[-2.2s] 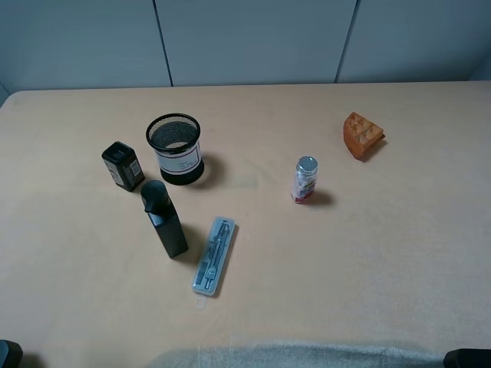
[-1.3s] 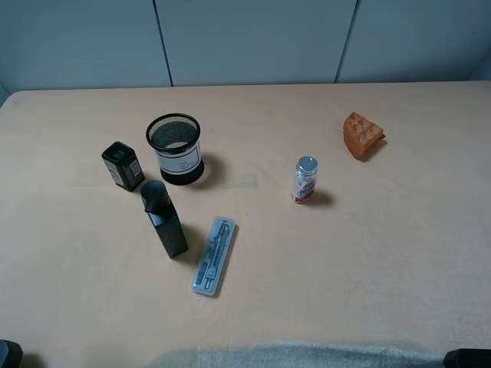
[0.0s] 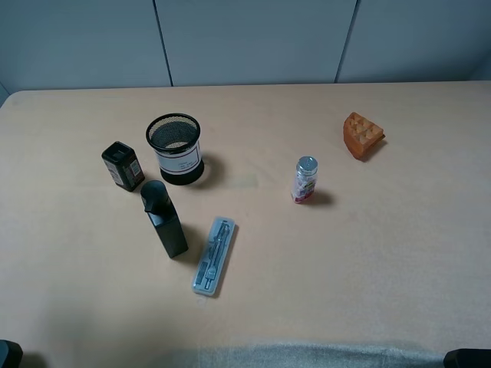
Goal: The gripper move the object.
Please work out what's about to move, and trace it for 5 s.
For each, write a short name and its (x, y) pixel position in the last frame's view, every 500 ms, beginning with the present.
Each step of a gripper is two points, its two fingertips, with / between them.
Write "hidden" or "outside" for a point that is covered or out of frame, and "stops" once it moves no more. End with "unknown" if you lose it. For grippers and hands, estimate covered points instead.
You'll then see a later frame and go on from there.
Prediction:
black robot gripper: outside outside (18, 142)/(24, 132) (66, 146)/(71, 138) (102, 155)/(109, 147) (119, 166)/(131, 157) (124, 173)/(141, 164) (122, 182)/(146, 173) (123, 181)/(147, 170) stops

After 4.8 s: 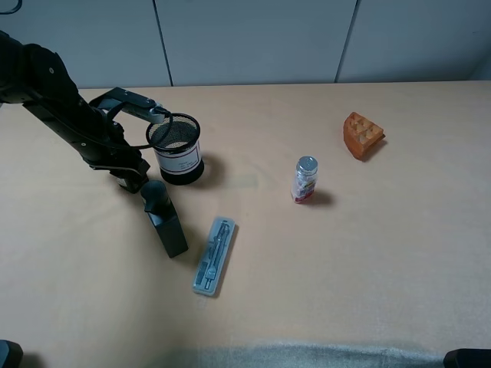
small black labeled bottle: (127, 169) (126, 168) (119, 154) (105, 137) (101, 97) (122, 69) (160, 49) (198, 29) (246, 39) (278, 61) (307, 80)
black robot gripper: (124, 179)/(147, 167) (124, 179)/(147, 166) (117, 164)/(140, 150) (103, 146)/(126, 132) (97, 103)/(121, 87) (116, 71)/(141, 61) (152, 48)/(176, 46) (189, 26)/(212, 33) (236, 34)/(259, 43) (267, 59)/(290, 67) (296, 81)/(318, 89)

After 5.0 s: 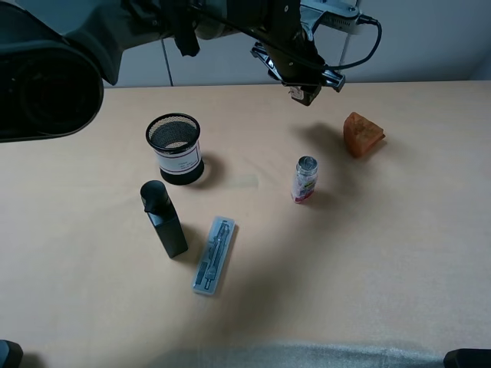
small black labeled bottle: (308, 81) (314, 92) (321, 105) (322, 106) (322, 111) stops
black robot gripper: (298, 82)/(320, 90) (304, 94)/(326, 102) (310, 108)/(331, 116) (311, 109)/(333, 117) (306, 111)/(336, 121) (296, 109)/(340, 123) (292, 107)/(340, 125) (287, 98)/(336, 118) (287, 88)/(336, 105) (283, 72)/(330, 89) (266, 50)/(318, 70)

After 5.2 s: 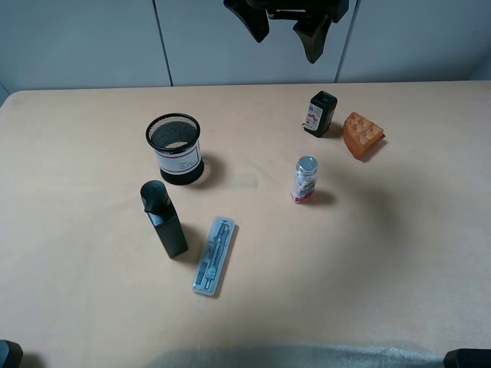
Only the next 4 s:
black robot gripper: (259, 42)/(312, 63) (255, 15)/(313, 35) outside outside outside outside outside outside outside

